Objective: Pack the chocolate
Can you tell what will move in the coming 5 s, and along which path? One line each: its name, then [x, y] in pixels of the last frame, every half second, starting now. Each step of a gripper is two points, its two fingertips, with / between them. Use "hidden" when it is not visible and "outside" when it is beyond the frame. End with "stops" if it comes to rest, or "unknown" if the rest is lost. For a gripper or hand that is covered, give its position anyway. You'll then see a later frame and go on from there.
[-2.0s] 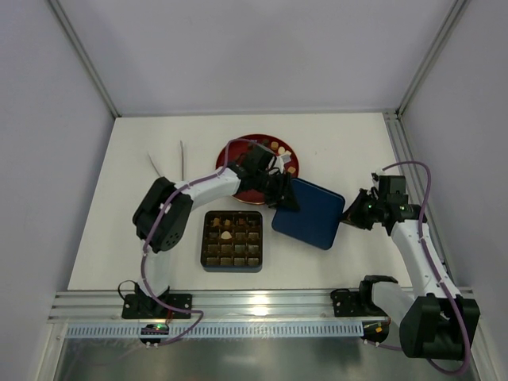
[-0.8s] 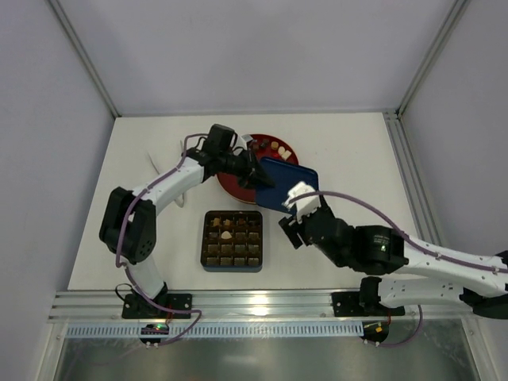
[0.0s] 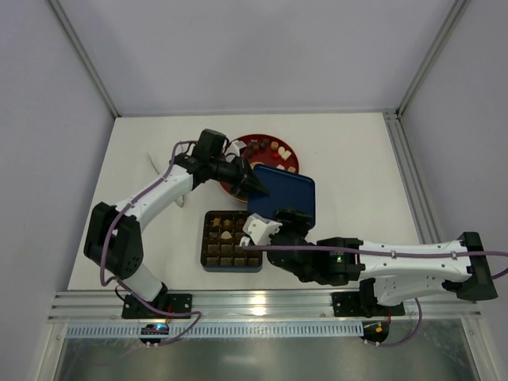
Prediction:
dark blue square tin lid: [282, 196] [279, 201] [277, 203] [279, 204] [283, 209] [281, 210] [269, 215] [262, 222] [258, 227] [255, 232] [253, 236]
square chocolate tin with compartments: [232, 241] [232, 241] [232, 241] [232, 241] [232, 241] [232, 241] [232, 241] [234, 241] [239, 241] stops
robot's left gripper: [268, 195]/[269, 194] [264, 199]/[265, 198] [262, 202]/[266, 197] [247, 185]/[263, 173] [202, 170]/[220, 161] [182, 221]/[192, 216] [191, 238]/[194, 235] [200, 245]/[200, 245] [207, 243]/[207, 243] [210, 237]/[210, 237] [210, 236]/[210, 236]
robot's right gripper: [278, 224]/[288, 205] [273, 219]/[277, 209] [274, 213]/[275, 210] [275, 212]/[276, 210] [279, 216]/[281, 213] [277, 210]/[279, 209] [272, 212]/[273, 213] [271, 216]/[272, 216] [266, 219]/[267, 219] [261, 225]/[262, 226] [261, 229]/[262, 229]

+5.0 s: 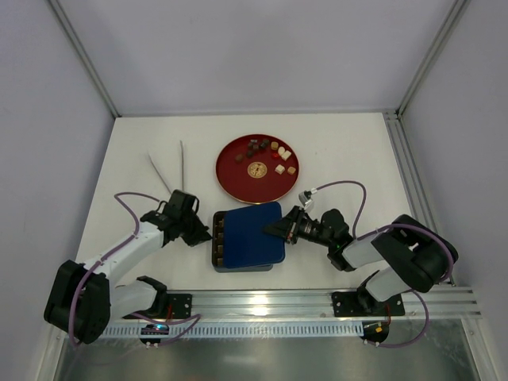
robot's right gripper: [261, 228]/[262, 229] [262, 230]/[263, 232] [265, 234]/[267, 237] [270, 237]/[273, 239] [273, 237]/[277, 239] [273, 235]/[280, 238] [271, 233]/[278, 235] [272, 230]/[278, 233] [271, 227]/[277, 230] [267, 225]/[276, 228] [265, 225]/[275, 227]

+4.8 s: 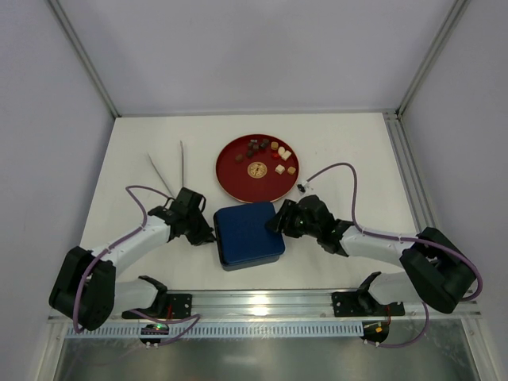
robot's right gripper: [266, 225]/[275, 227] [263, 226]/[274, 227] [262, 226]/[275, 227] [260, 227]/[276, 228] [258, 229]/[277, 229] [256, 231]/[277, 230] stops

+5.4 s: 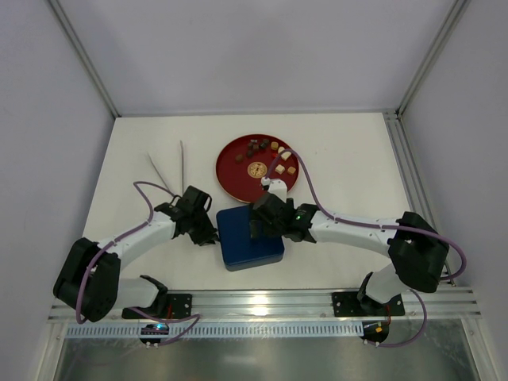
dark blue square tin lid: [250, 234] [248, 233] [245, 233] [243, 233] [242, 234] [243, 231] [246, 227] [247, 224] [248, 224] [252, 226] [252, 226]
square chocolate tin with compartments: [250, 238] [248, 237] [245, 236] [243, 237] [242, 238] [244, 235] [246, 231] [247, 228] [248, 228] [252, 230] [252, 230]
robot's left gripper: [216, 241]/[219, 239] [207, 242]/[216, 237] [202, 239]/[213, 233] [203, 231]/[214, 223] [209, 235]/[218, 229] [213, 233]/[220, 228] [216, 230]/[222, 225] [217, 228]/[223, 223] [218, 227]/[224, 222] stops
robot's right gripper: [252, 230]/[278, 226] [250, 229]/[275, 225] [248, 228]/[274, 225] [245, 229]/[270, 226] [245, 229]/[270, 226] [247, 227]/[272, 224] [249, 223]/[274, 222] [252, 220]/[274, 221] [257, 221]/[277, 223] [269, 238]/[287, 241] [271, 240]/[286, 243]

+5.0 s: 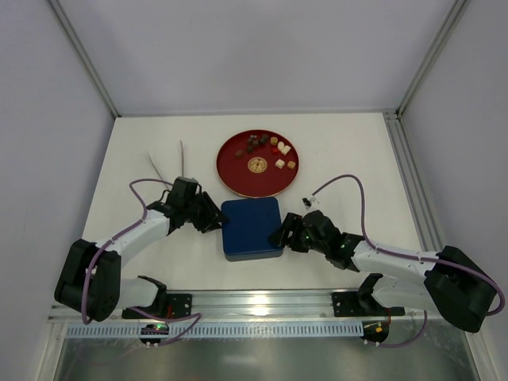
robot's left gripper: [221, 228]/[227, 223] [221, 228]/[227, 223] [220, 229]/[227, 223] [219, 229]/[228, 222] [220, 229]/[229, 222] [221, 230]/[230, 223] [219, 234]/[229, 226] [214, 227]/[225, 218] [214, 219]/[224, 211] [220, 220]/[227, 213] [221, 220]/[228, 213]
robot's right gripper: [271, 239]/[285, 243] [275, 242]/[286, 245] [283, 236]/[293, 239] [279, 216]/[293, 219] [272, 203]/[284, 205] [271, 202]/[280, 204] [269, 202]/[276, 204] stops

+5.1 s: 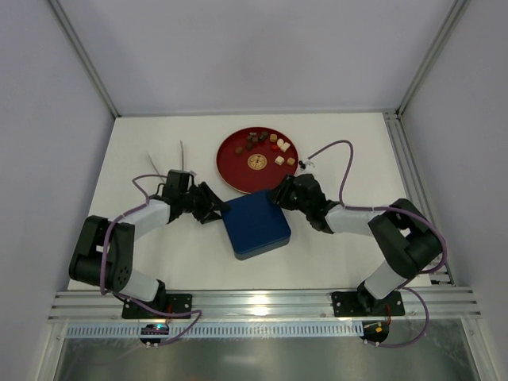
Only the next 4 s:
dark blue square tin lid: [256, 222] [248, 230] stops
square chocolate tin with compartments: [256, 226] [248, 234] stops
robot's left gripper: [221, 220]/[228, 213] [216, 221]/[223, 215] [216, 221]/[223, 216] [216, 222]/[223, 217] [218, 221]/[224, 216] [219, 220]/[226, 215] [210, 219]/[223, 212] [188, 210]/[211, 203] [180, 201]/[204, 195]
robot's right gripper: [269, 199]/[276, 201] [269, 214]/[276, 216] [269, 212]/[276, 214] [270, 213]/[276, 215] [270, 210]/[276, 212] [275, 219]/[280, 220] [278, 220]/[290, 222] [287, 207]/[311, 209] [302, 197]/[331, 200]

